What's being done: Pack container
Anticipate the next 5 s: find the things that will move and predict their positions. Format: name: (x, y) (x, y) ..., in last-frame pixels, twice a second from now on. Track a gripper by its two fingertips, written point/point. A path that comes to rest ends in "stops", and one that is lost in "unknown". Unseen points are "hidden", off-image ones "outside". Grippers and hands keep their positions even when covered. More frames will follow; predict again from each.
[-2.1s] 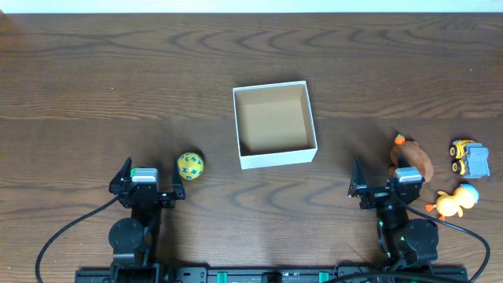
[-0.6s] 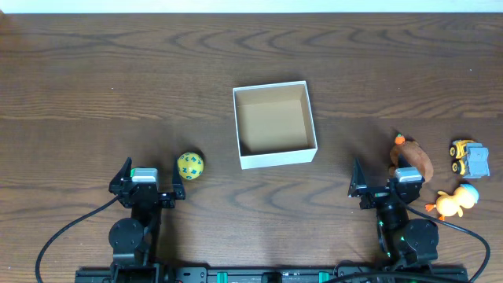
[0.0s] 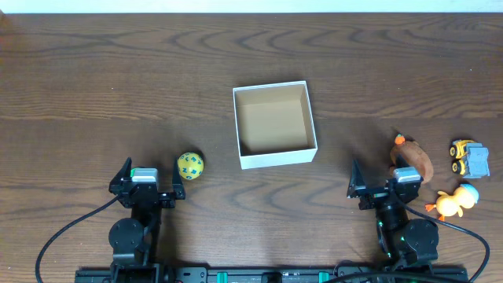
robot's left gripper: (131, 159)/(174, 160) (135, 166)/(175, 163) (122, 149)/(167, 143) (137, 151)/(179, 146) stops
robot's right gripper: (354, 161)/(395, 156) (351, 163)/(389, 161) (397, 124)/(441, 136) (438, 121)/(477, 139) (460, 132)/(501, 141) (455, 150)/(493, 157) (456, 159)/(493, 166) (457, 158)/(491, 165) (461, 158)/(486, 163) (465, 158)/(482, 162) (465, 158)/(482, 162)

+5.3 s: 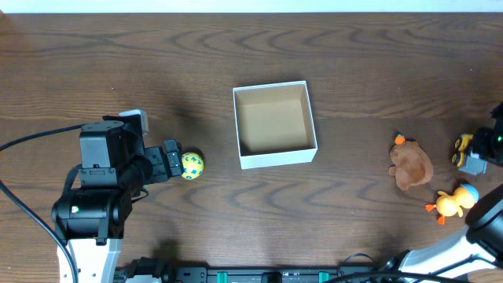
white cardboard box: (275, 124) (275, 124) (275, 124) (275, 124) (276, 124) (277, 124) (280, 124) (284, 124) stops
yellow and grey toy truck: (471, 154) (404, 88) (345, 100) (294, 115) (294, 114) (296, 114) (297, 115) stops
robot's right gripper: (468, 150)/(484, 156) (399, 91)/(418, 92) (300, 100)/(318, 97) (287, 118)/(304, 117) (288, 116)/(304, 116) (289, 116)/(305, 116) (292, 116)/(309, 116) (285, 112)/(314, 113) (280, 113)/(317, 112) (388, 94)/(433, 109) (407, 151)/(447, 166)

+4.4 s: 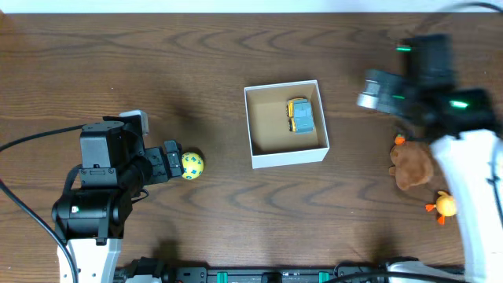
brown plush capybara: (411, 163) (411, 162) (410, 162) (409, 161) (355, 121) (307, 93) (279, 116) (266, 122) stops
robot's right gripper: (367, 87)/(412, 99) (411, 146)/(452, 162) (394, 164)/(428, 171) (400, 166)/(417, 170) (391, 119)/(406, 120) (291, 102)/(304, 99) (275, 122)/(286, 123) (256, 120)/(291, 123) (262, 111)/(299, 111) (365, 106)/(405, 127) (416, 139)/(441, 176)

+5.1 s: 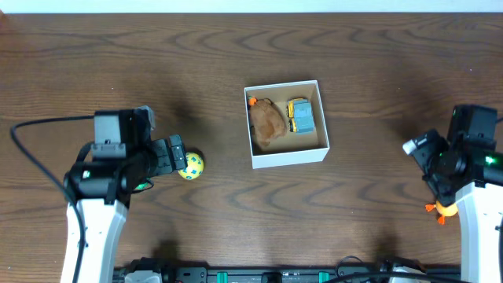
white cardboard box: (286, 123) (286, 123) (286, 123) (286, 123) (286, 123) (286, 123) (286, 123) (286, 123) (292, 126) stops
brown plush capybara: (266, 122) (266, 122) (266, 122) (266, 122) (266, 122) (266, 122) (266, 122) (266, 122) (272, 126) stops
yellow toy duck with blue cap: (454, 202) (454, 202) (454, 202) (451, 203) (445, 188) (411, 125) (333, 110) (307, 123) (305, 138) (300, 149) (300, 150)
robot's right gripper: (415, 148)/(439, 185) (437, 174)/(450, 213) (443, 192)/(456, 229) (448, 200)/(454, 214) (446, 197)/(446, 197) (407, 118)/(407, 118) (323, 115)/(323, 115) (310, 130)/(310, 130) (293, 131)/(328, 126) (309, 91)/(352, 90) (352, 123)/(393, 133)

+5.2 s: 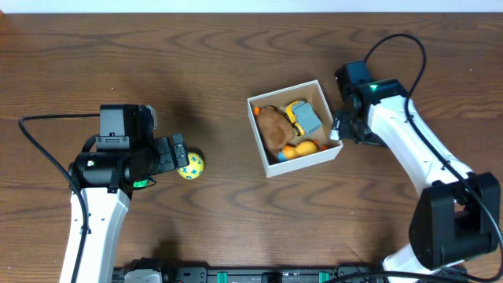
white cardboard box: (295, 128) (281, 128) stops
yellow and grey toy truck: (303, 118) (292, 120) stops
brown plush capybara: (274, 129) (262, 124) stops
yellow toy duck with blue cap: (300, 150) (282, 150) stops
yellow ball with blue marks: (190, 165) (190, 165) (190, 165) (190, 165) (190, 165) (190, 165) (188, 167) hidden hidden (256, 144) (256, 146)
robot's left gripper: (146, 157)/(185, 149) (146, 157)/(185, 149) (139, 139)/(183, 135) (152, 150)/(193, 145) (161, 155)/(199, 152) (169, 165)/(205, 163) (180, 168)/(197, 167) (185, 149)/(202, 149) (249, 117)/(264, 125) (249, 135)/(262, 143) (239, 128)/(273, 146)
robot's right gripper: (346, 134)/(385, 141) (325, 137)/(364, 139) (353, 99)/(396, 107) (381, 110)/(423, 122) (387, 110)/(429, 124) stops

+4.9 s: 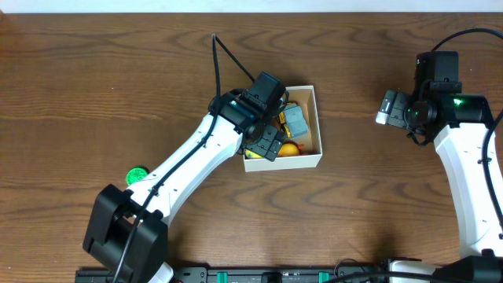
robot's left gripper: (239, 129)/(273, 148) (181, 115)/(225, 123) (85, 152)/(122, 125) (118, 180)/(149, 156) (126, 187)/(155, 164) (130, 192)/(159, 170) (133, 190)/(156, 171) (135, 188)/(154, 173) (134, 184)/(153, 168) stops

